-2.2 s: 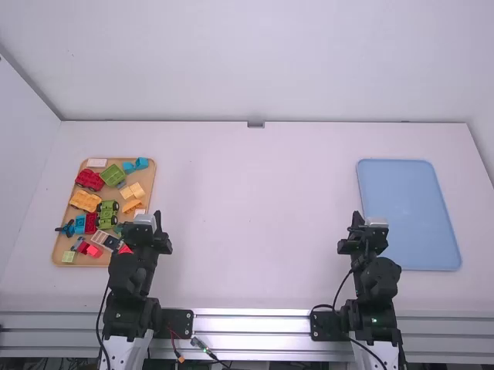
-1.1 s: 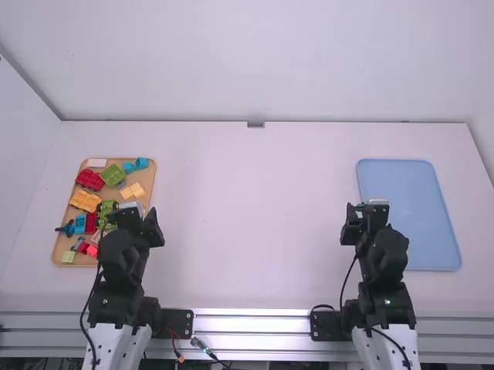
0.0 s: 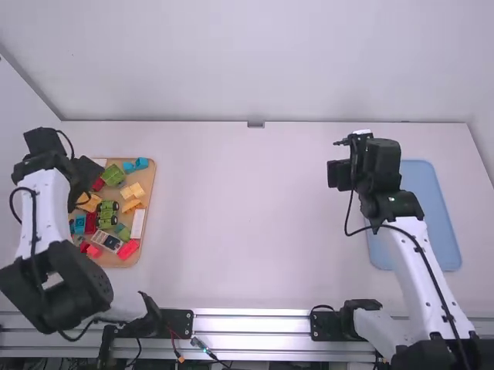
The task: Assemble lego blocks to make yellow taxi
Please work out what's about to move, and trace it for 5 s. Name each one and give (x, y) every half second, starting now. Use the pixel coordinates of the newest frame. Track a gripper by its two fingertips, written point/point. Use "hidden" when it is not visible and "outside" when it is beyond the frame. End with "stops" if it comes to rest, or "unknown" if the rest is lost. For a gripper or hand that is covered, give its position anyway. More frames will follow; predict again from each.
yellow wheeled car base: (85, 201) (85, 201) (85, 201) (85, 201) (85, 201) (85, 201) (84, 200) (78, 194) hidden (262, 220) (260, 222)
robot's left gripper: (74, 200)/(95, 175) (66, 216)/(85, 188) (67, 209)/(87, 184) (76, 212)/(94, 191) (82, 213)/(98, 194) (85, 214)/(99, 197) (86, 213)/(97, 199) (81, 200)/(93, 186) (158, 163)/(177, 161) (246, 206)/(253, 223) (247, 218)/(248, 236)
robot's right gripper: (330, 164)/(364, 158) (320, 158)/(355, 150) (319, 159)/(354, 150) (319, 160)/(354, 151) (319, 160)/(354, 151) (319, 161)/(354, 152) (320, 161)/(355, 152) (325, 161)/(360, 153) (323, 162)/(359, 156) (336, 166)/(375, 164) (330, 169)/(368, 164)

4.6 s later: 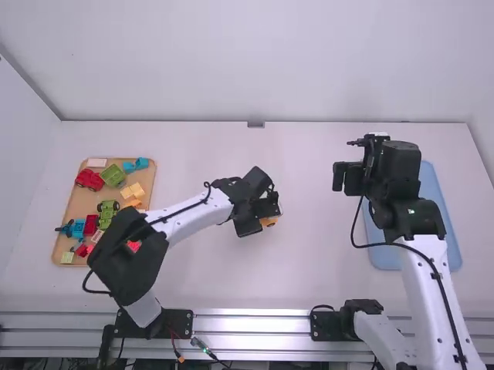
robot's left gripper: (249, 211)/(254, 228) (248, 218)/(248, 235) (242, 207)/(244, 237) (167, 159)/(198, 170) (109, 191)/(134, 174) (111, 193)/(127, 181) (114, 197)/(128, 187) (115, 201)/(129, 192) (113, 203)/(127, 194) (115, 202)/(129, 194) (114, 196)/(127, 188)
robot's right gripper: (335, 166)/(373, 164) (330, 169)/(368, 164) (330, 169)/(368, 164) (330, 169)/(368, 164) (328, 166)/(366, 160) (321, 164)/(357, 158) stops

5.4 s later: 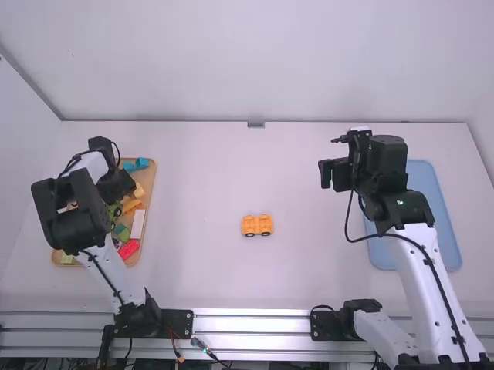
small yellow brick: (125, 197) (126, 197) hidden hidden hidden hidden hidden hidden hidden (222, 224) (222, 224)
robot's left gripper: (116, 201)/(129, 192) (116, 206)/(128, 197) (118, 201)/(123, 198) (117, 197)/(123, 192) (175, 208)/(179, 201) (213, 223)/(215, 215) (220, 228)/(222, 221) (222, 242)/(226, 215) (208, 216)/(227, 193) (198, 169)/(226, 185) (231, 170)/(227, 200)

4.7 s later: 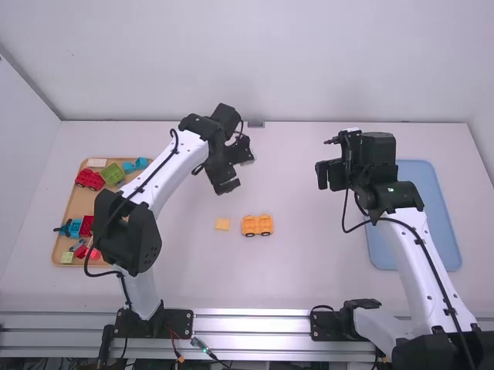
small yellow brick: (222, 224) (222, 224) (222, 224) (222, 224) (222, 224) (223, 224) (223, 224) (223, 224) (225, 219) (228, 213) (247, 217)
robot's left gripper: (214, 162)/(229, 189) (222, 175)/(217, 205) (224, 199)/(220, 229) (225, 204)/(223, 233) (229, 212)/(227, 238) (227, 217)/(226, 232) (227, 221)/(227, 229) (228, 222)/(227, 230) (229, 217)/(228, 225) (232, 210)/(232, 218) (249, 211)/(249, 220)
robot's right gripper: (316, 167)/(351, 159) (302, 174)/(331, 156) (279, 213)/(287, 183) (273, 226)/(273, 195) (268, 235)/(268, 205) (260, 238)/(260, 209) (260, 239)/(260, 209) (259, 237)/(260, 208) (256, 235)/(256, 213) (255, 231)/(256, 215) (255, 227)/(256, 211)

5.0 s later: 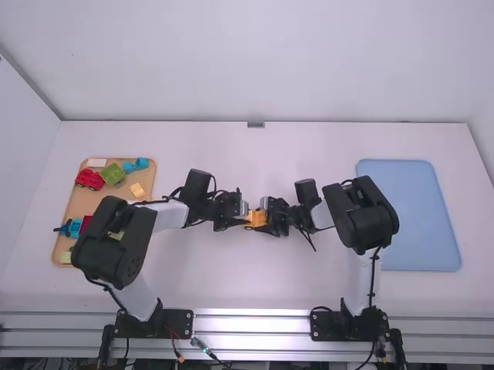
robot's left gripper: (249, 211)/(249, 220) (251, 216)/(251, 225) (253, 216)/(253, 224) (254, 218)/(254, 226) (254, 214)/(254, 229) (252, 210)/(252, 230) (255, 216)/(255, 216) (252, 221)/(252, 221) (252, 222)/(252, 222) (253, 221)/(253, 221) (226, 173)/(236, 201)

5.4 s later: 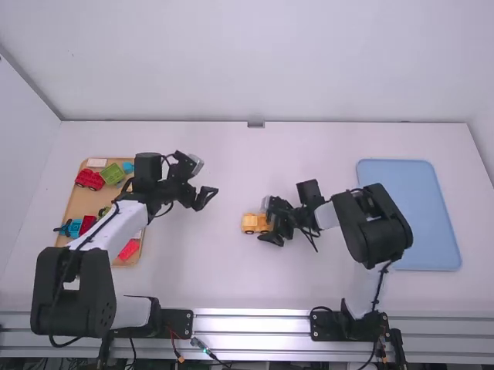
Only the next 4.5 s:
pale yellow brick: hidden hidden (137, 190) (137, 190) (137, 190) (137, 191) (137, 191) (130, 178) hidden hidden
robot's left gripper: (197, 174)/(217, 191) (164, 189)/(193, 189) (109, 183)/(139, 168) (121, 183)/(141, 172) (126, 192)/(142, 182) (130, 196)/(143, 188) (133, 192)/(140, 187) (127, 175)/(134, 171) (197, 162)/(205, 164) (275, 193)/(278, 201)
robot's right gripper: (258, 237)/(262, 210) (279, 223)/(291, 196) (284, 214)/(299, 186) (284, 213)/(299, 185) (284, 213)/(299, 185) (283, 213)/(299, 186) (283, 213)/(299, 186) (281, 204)/(301, 179) (301, 194)/(331, 176) (333, 198)/(372, 195)

